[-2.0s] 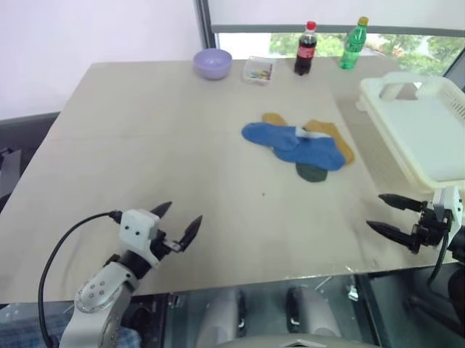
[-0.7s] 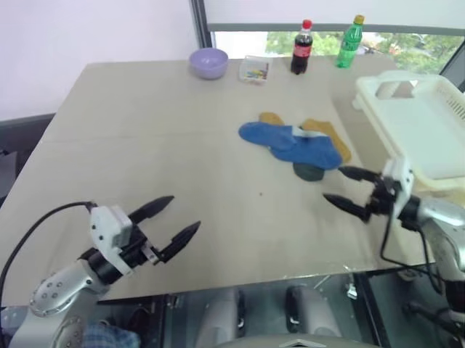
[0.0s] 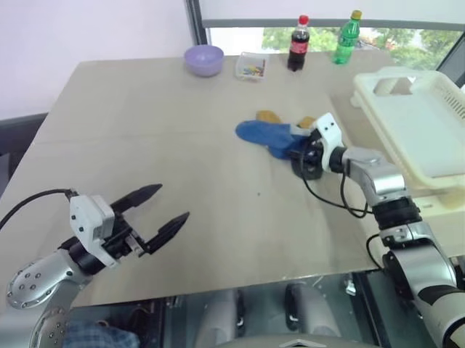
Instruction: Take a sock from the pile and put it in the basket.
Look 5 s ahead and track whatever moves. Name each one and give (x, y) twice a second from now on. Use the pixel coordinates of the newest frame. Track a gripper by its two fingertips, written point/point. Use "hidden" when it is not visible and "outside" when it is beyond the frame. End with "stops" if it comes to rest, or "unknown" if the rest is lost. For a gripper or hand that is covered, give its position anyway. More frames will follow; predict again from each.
blue sock: (264, 133) (264, 133) (264, 133) (261, 149) (251, 186) (273, 220) stops
blue sock: (304, 149) (304, 149) (304, 149) (304, 149) (304, 149) (304, 149) (304, 149) (303, 149) (294, 153) (273, 163) (251, 172)
left gripper: (162, 185)/(190, 212) (161, 186)/(189, 212) (163, 187)/(191, 213) (165, 187)/(193, 213) (167, 187)/(194, 214) (174, 202)/(197, 232) (174, 191)/(196, 221) (169, 176)/(191, 204) stops
right gripper: (294, 139)/(287, 152) (290, 139)/(283, 148) (286, 140)/(280, 148) (280, 154)/(279, 157) (278, 193)/(277, 196) (313, 223)/(311, 227) (334, 191)/(328, 202) (306, 157)/(300, 167) (287, 150)/(281, 159) (264, 160)/(260, 166) (242, 170)/(239, 174)

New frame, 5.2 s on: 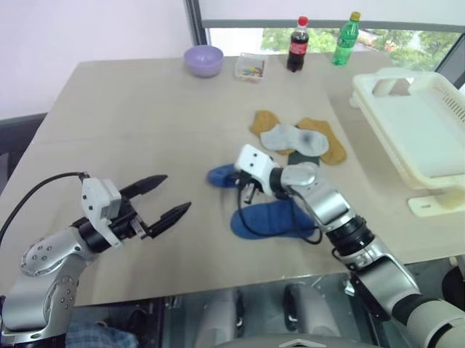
blue sock: (274, 220) (274, 220) (274, 220) (274, 220) (274, 220) (274, 220) (275, 220) (276, 220) (279, 220) (286, 224) (285, 220)
blue sock: (243, 176) (240, 179) (242, 177) (243, 178) (243, 177) (259, 198) (274, 215) (277, 217) (279, 217) (286, 222) (285, 218)
left gripper: (168, 175)/(192, 202) (174, 171)/(198, 194) (183, 165)/(205, 184) (201, 166)/(216, 176) (214, 173)/(217, 175) (225, 188)/(227, 191) (237, 201)/(239, 203) (242, 204)/(244, 207) (245, 210)/(247, 213) (242, 206)/(258, 224) (239, 202)/(258, 222)
right gripper: (232, 174)/(231, 177) (243, 179)/(242, 182) (264, 178)/(263, 181) (273, 178)/(272, 181) (273, 177)/(272, 180) (294, 199)/(293, 202) (311, 220)/(310, 223) (318, 220)/(313, 227) (320, 204)/(310, 219) (288, 195)/(285, 214) (285, 195)/(281, 212)

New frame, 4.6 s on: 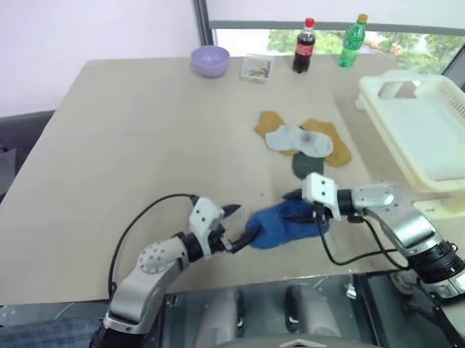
blue sock: (287, 225) (284, 219) (281, 214) (280, 211) (282, 211) (289, 211) (289, 211) (287, 210) (290, 210) stops
blue sock: (287, 223) (284, 217) (281, 212) (280, 210) (282, 210) (289, 210) (290, 209) (288, 209) (291, 208) stops
left gripper: (241, 205)/(261, 227) (238, 201)/(257, 221) (235, 196)/(254, 215) (237, 196)/(256, 213) (252, 201)/(265, 210) (273, 187)/(279, 190) (269, 171)/(272, 171) (260, 181)/(263, 181) (273, 195)/(276, 195) (279, 186)/(282, 185) (280, 192)/(284, 193)
right gripper: (281, 196)/(280, 215) (286, 194)/(281, 211) (290, 193)/(283, 206) (292, 192)/(284, 206) (292, 198)/(285, 214) (294, 205)/(288, 220) (297, 207)/(291, 221) stops

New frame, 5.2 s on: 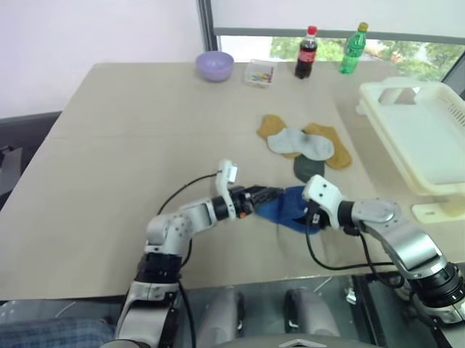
blue sock: (291, 210) (298, 210) (294, 209) (296, 208) (300, 211) (304, 213) (304, 214) (305, 214) (304, 214) (299, 215) (310, 186)
blue sock: (291, 208) (298, 209) (294, 207) (296, 207) (300, 209) (304, 212) (304, 212) (305, 212) (304, 213) (299, 213) (310, 185)
left gripper: (280, 189)/(285, 191) (285, 208)/(289, 209) (283, 217)/(286, 217) (285, 192)/(288, 192) (297, 199)/(300, 200) (307, 206)/(310, 207) (310, 210)/(313, 212) (311, 210)/(314, 211) (304, 207)/(308, 211) (289, 202)/(296, 212) (281, 188)/(295, 216)
right gripper: (298, 206)/(292, 220) (299, 207)/(294, 220) (299, 207)/(294, 220) (299, 207)/(294, 220) (303, 208)/(294, 226) (318, 207)/(305, 232) (326, 191)/(310, 214) (337, 196)/(315, 208) (323, 214)/(310, 218) (302, 215)/(299, 217) (314, 189)/(311, 190)

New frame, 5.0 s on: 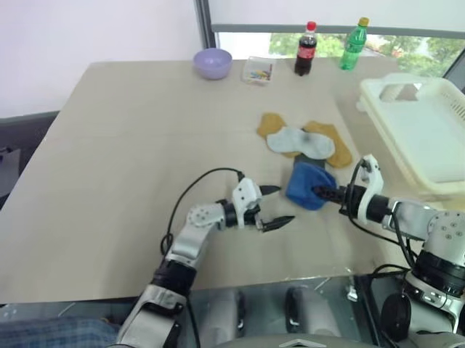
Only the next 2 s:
blue sock: (310, 186) (399, 119) (413, 125) (426, 131) (438, 135)
blue sock: (310, 185) (399, 117) (413, 124) (426, 130) (438, 133)
left gripper: (281, 188)/(295, 216) (328, 146)/(348, 177) (308, 155)/(327, 185) (287, 164)/(306, 193) (262, 179)/(280, 206)
right gripper: (314, 189)/(311, 190) (403, 122)/(400, 124) (396, 126)/(384, 131) (389, 130)/(367, 137) (360, 150)/(336, 164)

